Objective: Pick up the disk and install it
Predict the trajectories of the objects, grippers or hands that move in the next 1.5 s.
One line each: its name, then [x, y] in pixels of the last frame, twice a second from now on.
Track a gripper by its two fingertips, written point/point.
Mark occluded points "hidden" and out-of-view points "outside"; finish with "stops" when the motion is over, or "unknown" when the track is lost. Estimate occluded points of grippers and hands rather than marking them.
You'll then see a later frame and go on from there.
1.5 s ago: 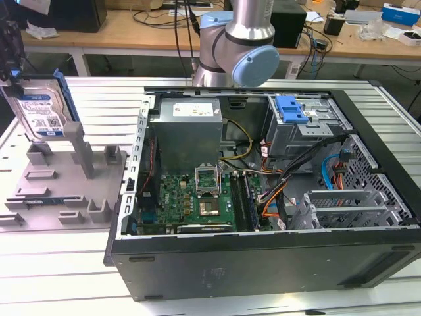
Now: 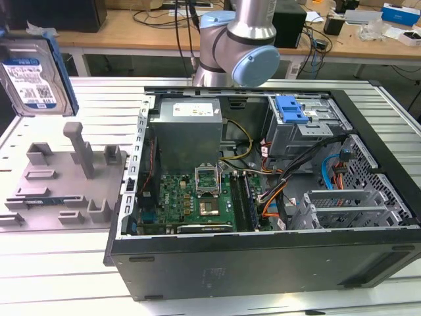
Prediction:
hard drive in blue caddy: [33, 76] [29, 65] [25, 55] [23, 50]
gripper: [7, 52]/outside [1, 38]/outside outside outside

